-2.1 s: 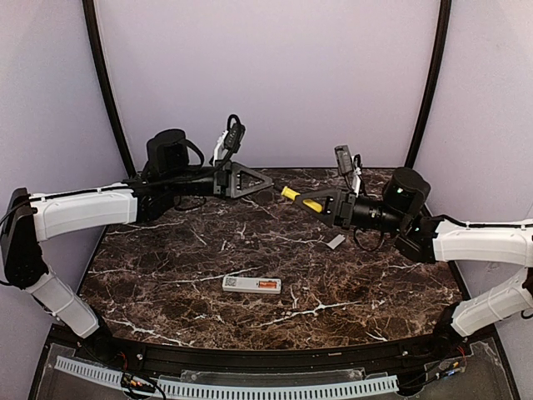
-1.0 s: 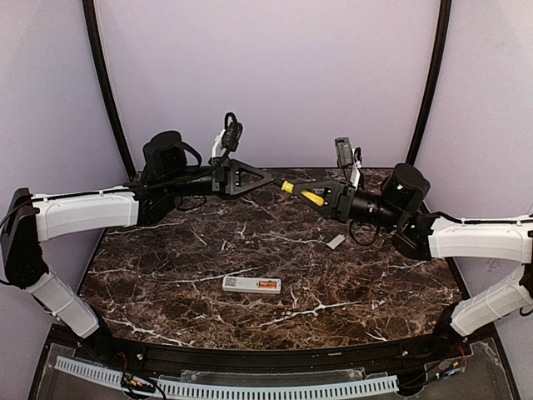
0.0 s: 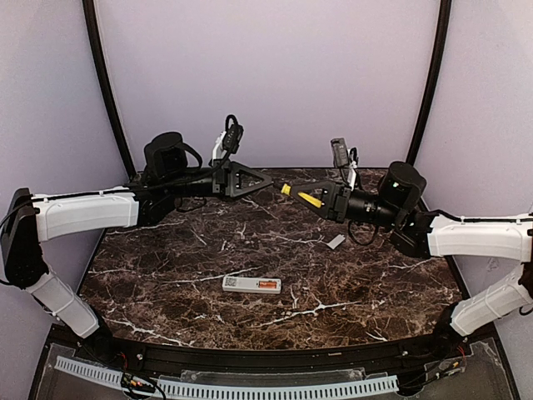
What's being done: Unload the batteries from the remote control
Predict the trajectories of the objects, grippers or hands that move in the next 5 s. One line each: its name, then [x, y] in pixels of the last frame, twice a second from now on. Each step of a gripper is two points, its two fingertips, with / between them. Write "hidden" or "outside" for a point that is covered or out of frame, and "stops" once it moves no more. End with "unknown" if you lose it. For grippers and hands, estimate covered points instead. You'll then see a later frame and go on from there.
yellow-handled screwdriver: [291, 192] [291, 192] [292, 192] [296, 201] [309, 208] [321, 216] [329, 221] [331, 225] [333, 228] [335, 229] [344, 229]
white remote control: [252, 285] [252, 285] [252, 285] [252, 285] [252, 285] [252, 285] [252, 285] [252, 285] [252, 285] [256, 286] [273, 293]
orange battery: [267, 283] [267, 283] [267, 283] [267, 283] [267, 283] [267, 283] [267, 283] [267, 283] [268, 283] [272, 284] [288, 291]
orange battery: [267, 287] [267, 287] [267, 287] [267, 287] [267, 287] [267, 287] [267, 287] [267, 287] [268, 287] [272, 287] [288, 293]
robot's left gripper: [271, 181]/[271, 181] [271, 181]/[271, 181] [271, 181]/[271, 181] [254, 187]/[258, 183] [213, 197]/[233, 194] [212, 206]/[230, 217] [228, 240]/[228, 269] [240, 264]/[237, 288] [245, 273]/[243, 295] [249, 280]/[248, 291] [271, 287]/[271, 299]
robot's right gripper: [290, 192]/[291, 190] [288, 195]/[289, 193] [288, 194]/[288, 194] [292, 203]/[293, 202] [308, 210]/[310, 210] [319, 219]/[322, 218] [327, 223]/[330, 222] [328, 228]/[331, 227] [330, 230]/[333, 229] [331, 232]/[334, 231] [343, 229]/[346, 228]

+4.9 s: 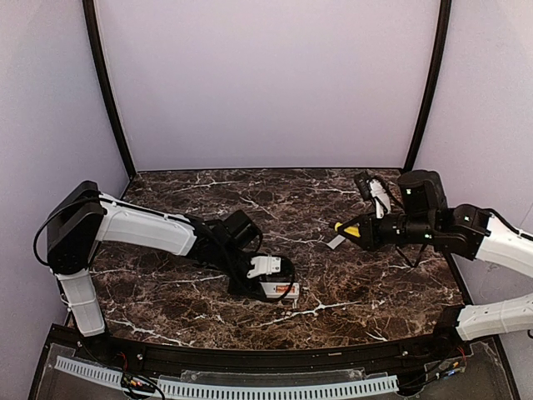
yellow-handled screwdriver: [342, 228] [351, 231] [356, 231] [357, 227] [358, 225] [354, 234] [354, 238] [354, 240] [354, 241] [354, 244] [349, 247]
white remote control: [270, 290] [286, 304] [301, 312] [301, 312] [301, 312] [301, 312] [301, 312] [301, 312] [302, 312] [301, 307] [294, 296]
orange battery: [285, 288] [301, 301] [316, 308] [317, 308] [317, 308] [317, 308] [317, 308] [317, 308] [318, 308] [317, 303] [310, 292]
orange battery: [285, 291] [302, 304] [317, 311] [318, 311] [318, 311] [318, 311] [318, 311] [318, 311] [319, 311] [317, 307] [310, 295]
robot's left gripper: [265, 285]/[264, 297] [287, 309]/[288, 321] [295, 306]/[299, 321] [296, 289]/[304, 322] [284, 262]/[298, 296] [280, 284]/[287, 320] [285, 294]/[290, 324] [288, 301]/[292, 326] [294, 304]/[296, 321] [295, 305]/[296, 318] [286, 285]/[288, 299]
robot's right gripper: [340, 229]/[343, 228] [351, 232]/[354, 231] [355, 231]/[358, 230] [355, 226]/[359, 225] [356, 224]/[360, 223] [352, 235]/[356, 234] [353, 241]/[357, 240] [353, 242]/[356, 240] [353, 242]/[356, 241] [354, 245]/[357, 244] [346, 245]/[350, 244]

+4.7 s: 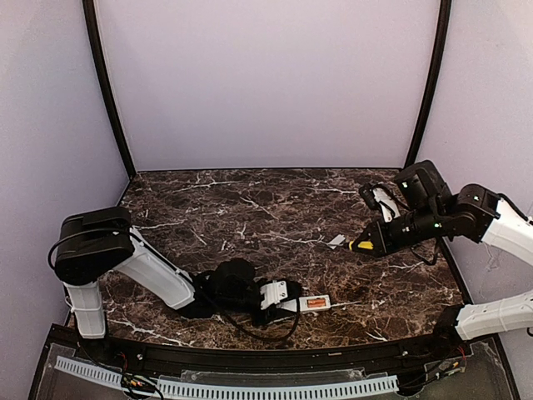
yellow-handled screwdriver: [355, 245] [347, 249] [335, 264] [327, 273] [324, 274] stops
white remote control: [300, 305] [291, 291] [285, 285] stops
orange battery: [316, 301] [306, 287] [301, 281] stops
orange battery: [316, 304] [307, 291] [302, 284] stops
robot's left gripper: [292, 299]/[294, 312] [283, 282]/[285, 296] [277, 278]/[279, 291] stops
robot's right gripper: [354, 246]/[357, 246] [342, 250]/[346, 249] [332, 268]/[337, 268] [327, 275]/[331, 274] [322, 276]/[326, 276] [319, 277]/[324, 277] [320, 277]/[324, 277] [320, 278]/[325, 278] [319, 280]/[323, 279] [320, 277]/[324, 277] [320, 276]/[325, 275]

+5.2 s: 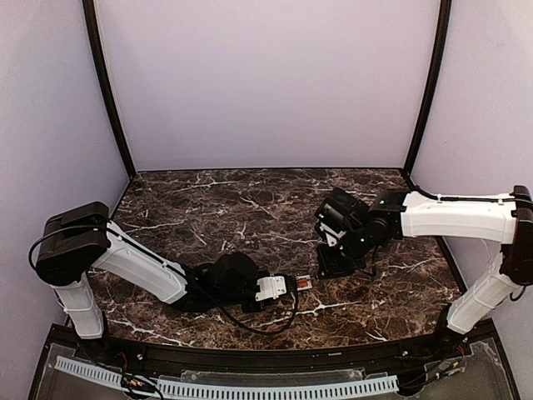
yellow-handled screwdriver: [321, 275] [320, 276] [321, 277] [322, 281] [324, 285] stops
white remote control: [284, 285] [283, 284] [283, 284] [282, 287] [280, 290] [280, 293] [280, 294] stops
orange battery: [300, 282] [298, 280] [298, 280] [297, 283] [296, 286] [297, 289] stops
orange battery: [301, 285] [299, 284] [299, 283] [298, 287] [296, 290] [297, 293] [297, 295] stops
robot's left gripper: [277, 281]/[279, 294] [276, 280]/[278, 293] [276, 280]/[278, 293] [276, 284]/[278, 297] [275, 286]/[276, 300] [275, 289]/[276, 302] [274, 291]/[276, 304] stops
robot's right gripper: [320, 276]/[325, 275] [317, 277]/[321, 277] [317, 278]/[322, 278] [321, 283]/[325, 282] [322, 287]/[326, 286] [324, 290]/[327, 289] stops

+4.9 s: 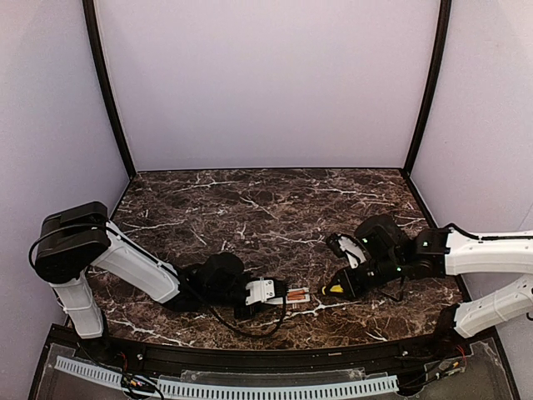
yellow-handled screwdriver: [327, 290] [307, 275] [308, 273] [316, 265] [324, 251] [325, 226] [318, 205] [308, 200] [298, 199] [290, 217] [281, 228]
white remote control: [280, 296] [286, 307] [285, 307] [281, 303] [277, 296] [271, 274] [263, 255] [244, 245] [242, 251] [238, 248] [234, 242]
orange battery: [296, 292] [287, 284] stops
orange battery: [297, 298] [302, 309] [301, 308] [297, 305] [291, 297] [287, 274] [277, 256] [258, 247] [257, 252] [253, 250] [249, 243]
robot's left gripper: [274, 293]/[275, 306] [279, 301]/[279, 314] [279, 301]/[279, 315] [275, 298]/[275, 312] [269, 289]/[270, 303] [262, 266]/[264, 281] [252, 247]/[254, 262] [231, 240]/[232, 255] [233, 242]/[233, 257] [228, 242]/[228, 257] [223, 230]/[224, 245]
robot's right gripper: [325, 291]/[328, 290] [305, 277]/[308, 275] [306, 275]/[309, 273] [316, 271]/[320, 269] [323, 256]/[326, 254] [324, 228]/[327, 225] [316, 206]/[320, 203] [306, 202]/[309, 199] [298, 199]/[299, 195] [290, 229]/[291, 224] [281, 231]/[282, 226]

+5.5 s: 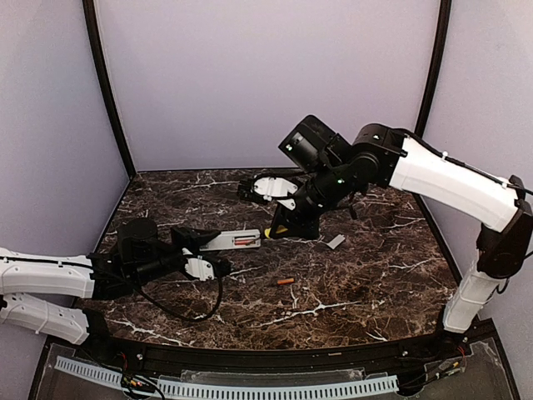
yellow-handled screwdriver: [272, 233] [272, 233] [271, 233] [269, 237] [267, 243] [262, 250] [257, 251] [255, 252] [253, 256] [255, 259] [258, 258]
white remote control: [230, 240] [231, 242] [231, 244] [231, 248] [230, 254] [228, 260] [225, 262] [223, 262] [222, 262] [220, 267] [220, 267]
orange battery: [244, 242] [245, 244] [245, 246] [246, 250] [245, 257] [243, 264] [240, 266] [238, 265] [238, 266] [235, 271] [234, 272]
robot's left gripper: [219, 232]/[220, 246] [220, 234]/[221, 248] [221, 236]/[222, 250] [221, 239]/[221, 253] [222, 244]/[221, 258] [221, 251]/[219, 264] [218, 253]/[216, 265] [218, 253]/[215, 265] [218, 255]/[215, 267] [216, 259]/[213, 271] [216, 259]/[213, 271]
robot's right gripper: [272, 236]/[273, 231] [273, 237]/[274, 231] [273, 235]/[274, 230] [270, 241]/[271, 236] [269, 247]/[270, 242] [264, 255]/[264, 250] [257, 256]/[258, 251] [258, 253]/[259, 248] [257, 257]/[258, 252] [257, 260]/[258, 256] [261, 259]/[262, 255]

